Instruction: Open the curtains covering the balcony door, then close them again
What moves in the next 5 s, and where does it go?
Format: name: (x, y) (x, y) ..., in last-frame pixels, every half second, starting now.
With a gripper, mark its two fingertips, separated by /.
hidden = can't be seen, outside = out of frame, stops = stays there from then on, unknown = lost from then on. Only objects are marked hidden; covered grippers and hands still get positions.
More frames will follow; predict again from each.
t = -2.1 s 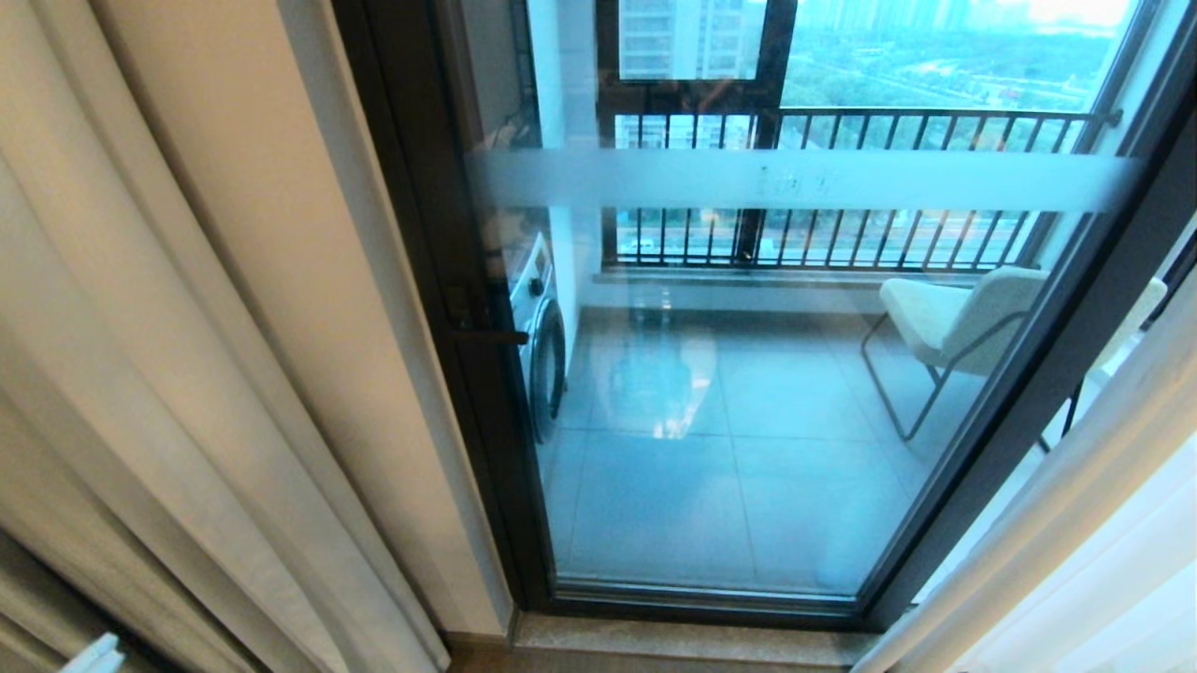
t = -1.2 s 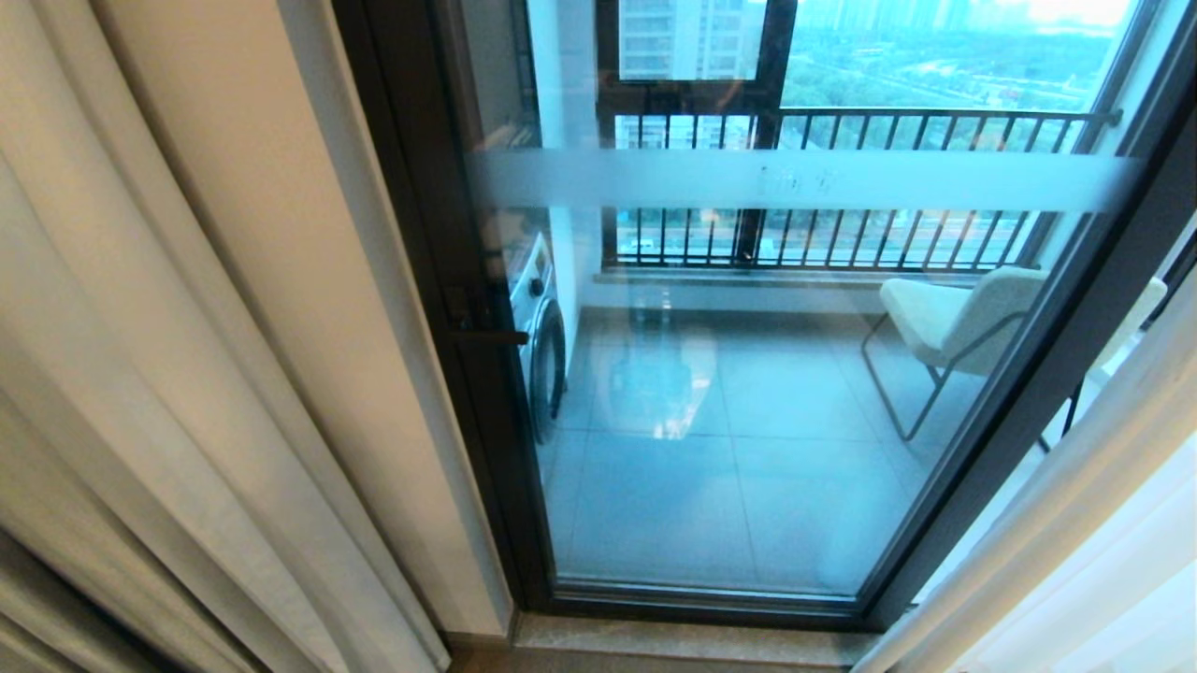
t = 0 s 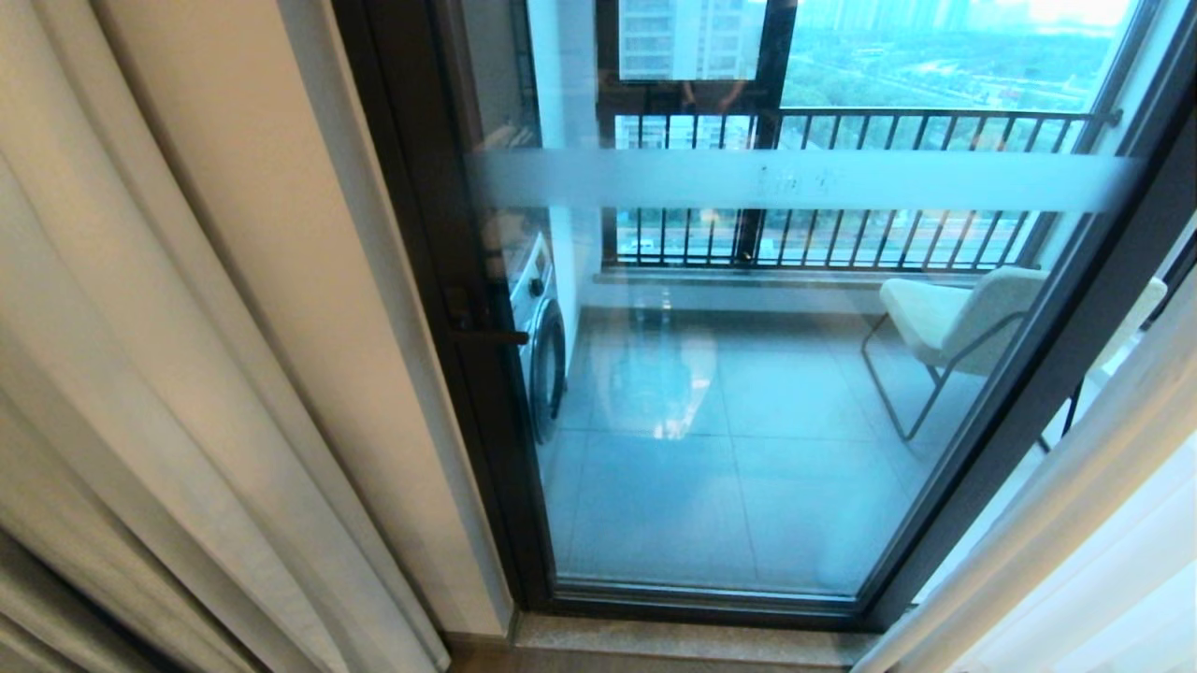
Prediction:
white sheer curtain: (1094, 546) (1087, 527) (1074, 486) (1060, 438) (1040, 396) (1021, 377) stops

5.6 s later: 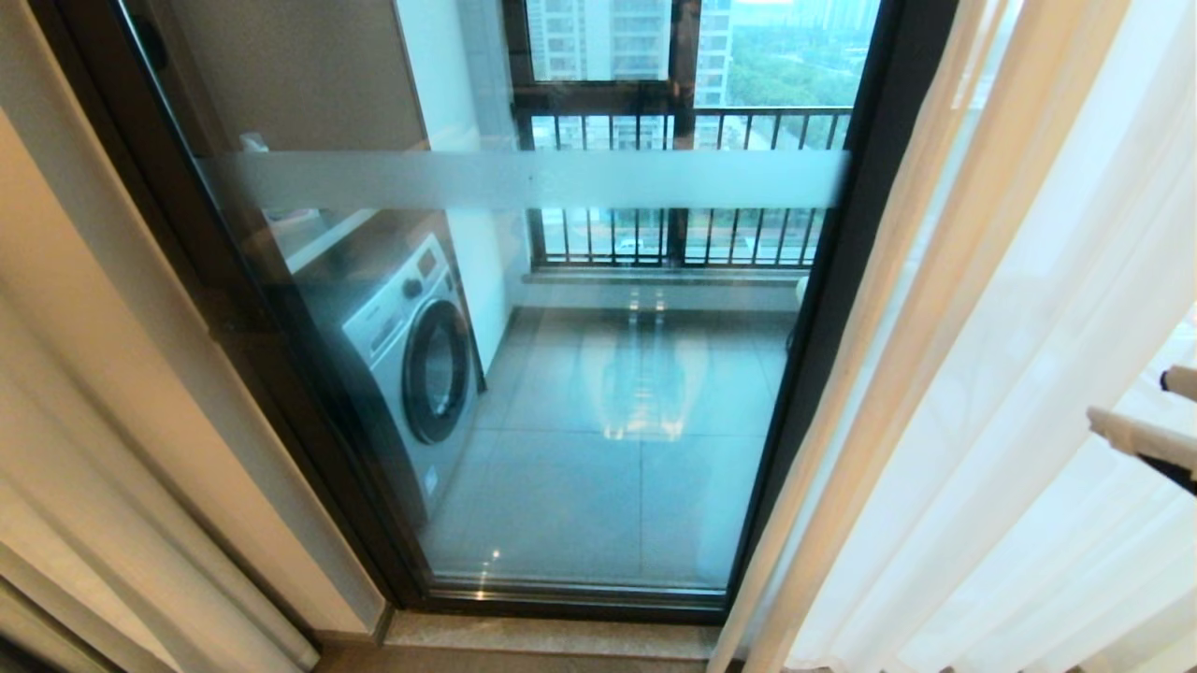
robot's right gripper: (1094, 387)/(1166, 352) (999, 384)/(1093, 342) (886, 328)/(980, 286) (853, 240)/(955, 207) (848, 199)/(953, 167) (865, 179)/(973, 149) (886, 165)/(964, 146) (938, 129)/(942, 128) (961, 121)/(965, 120) (992, 122)/(997, 121) (999, 120)/(1004, 119)

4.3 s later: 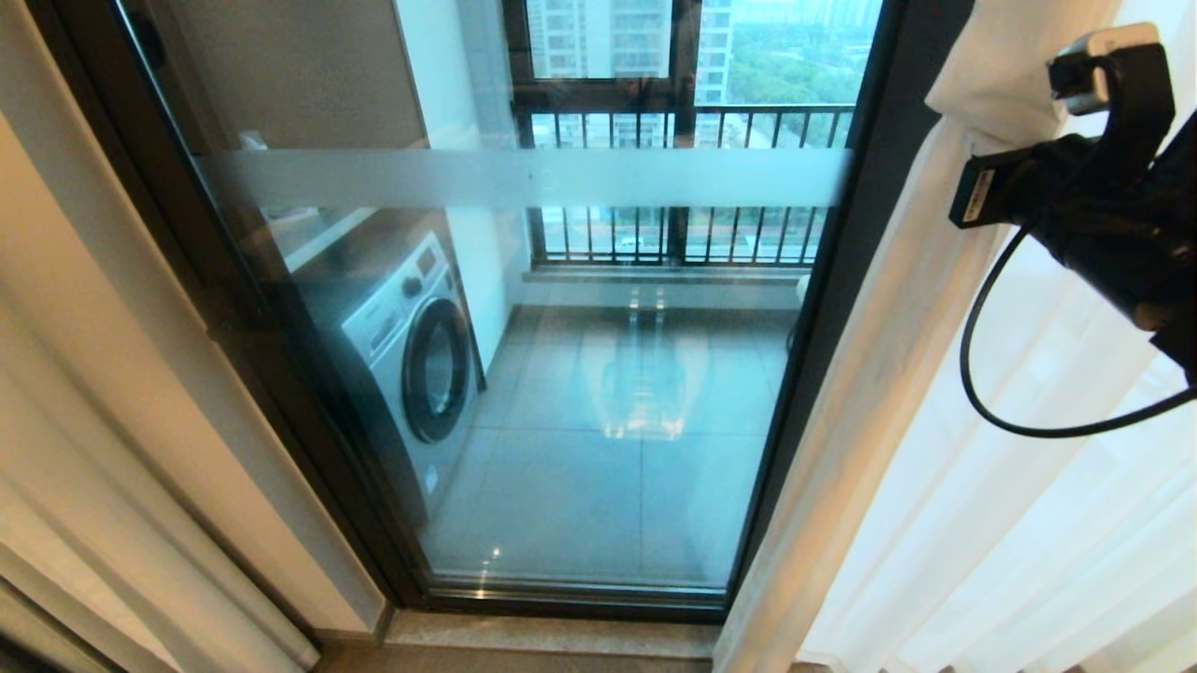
white sheer curtain: (1016, 372) (1020, 374) (1020, 374) (1015, 375) (1007, 374) (1005, 370) (1001, 367) (993, 358) (984, 349) (975, 339) (951, 315)
robot's right gripper: (979, 119)/(983, 118) (996, 122)/(1001, 121) (1002, 119)/(1007, 118) (1004, 119)/(1009, 118) (1005, 126)/(1010, 125) (1026, 103)/(1031, 102) (1032, 95)/(1037, 94) (1032, 94)/(1037, 93) (1032, 95)/(1037, 95) (1036, 93)/(1040, 92) (1051, 64)/(1056, 64)

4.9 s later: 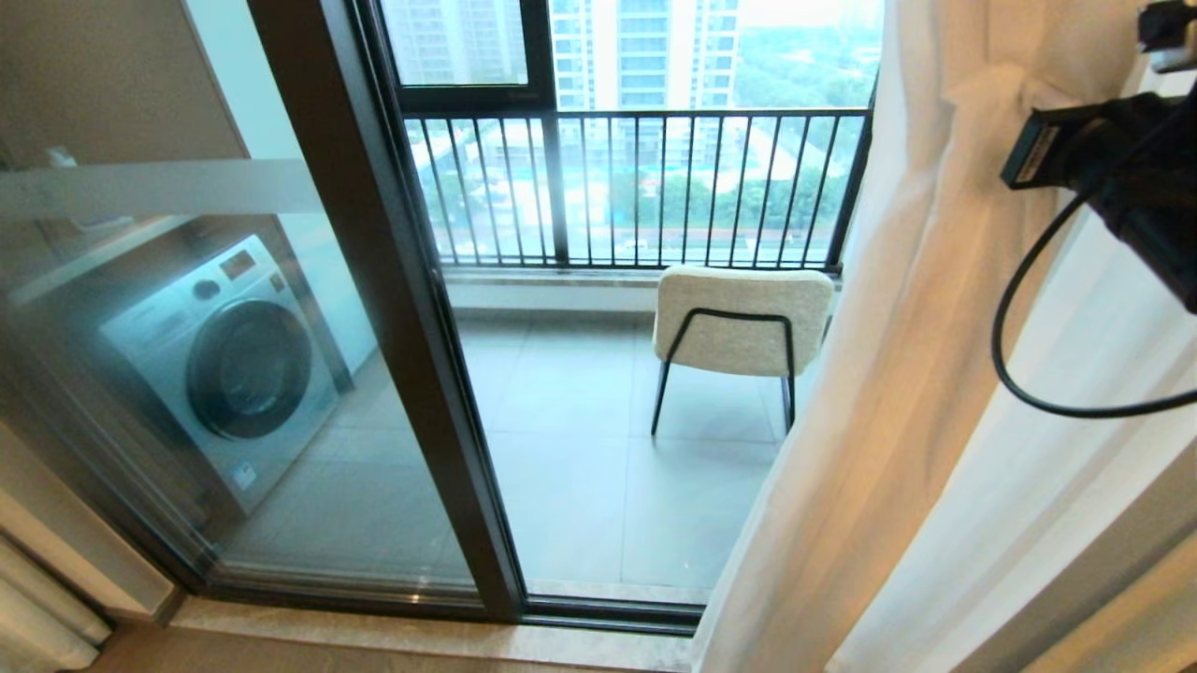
white sheer curtain: (954, 318) (933, 299) (889, 287) (849, 279) (832, 280) (835, 279) (872, 284) (907, 297) (942, 310) (973, 325) (1001, 344)
robot's right gripper: (1052, 64)/(1057, 63) (1053, 65)/(1058, 64) (1051, 68)/(1056, 67) (1051, 69)/(1056, 68) (1052, 68)/(1057, 68) (1066, 60)/(1071, 59) (1187, 28)/(1192, 28) outside stops

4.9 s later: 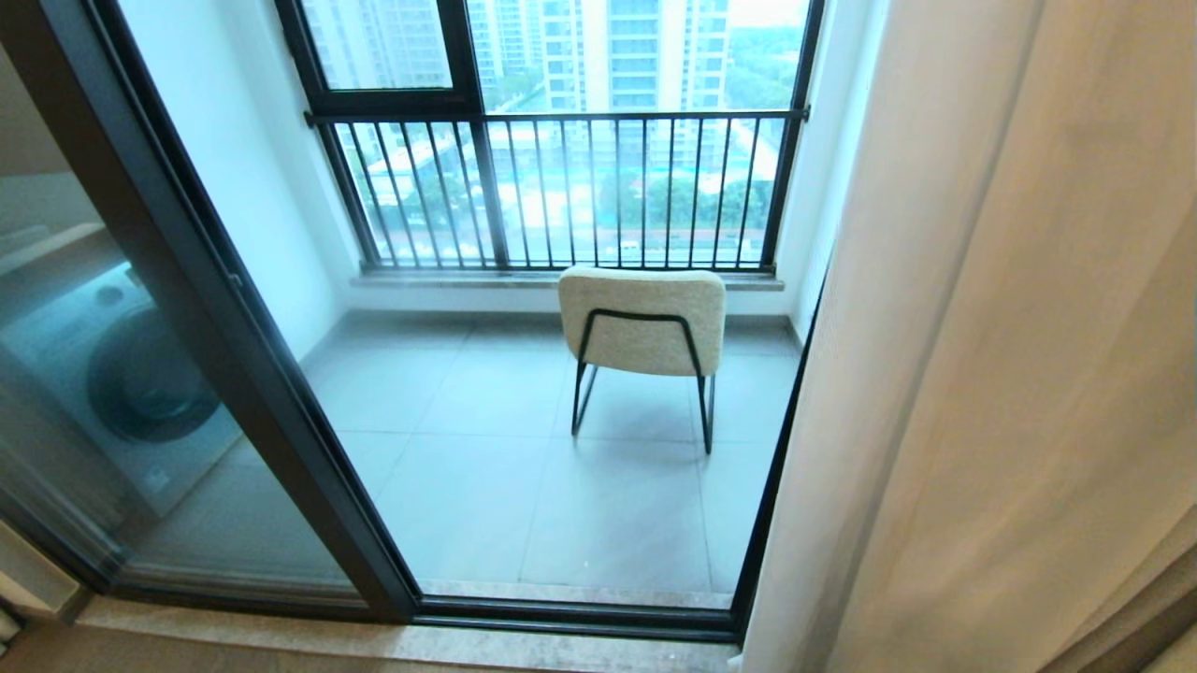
white sheer curtain: (995, 336) (1016, 363) (1026, 371) (1027, 372) (1028, 372) (1029, 372) (1013, 358) (1004, 348) (1008, 349) (1008, 342) (1008, 336)

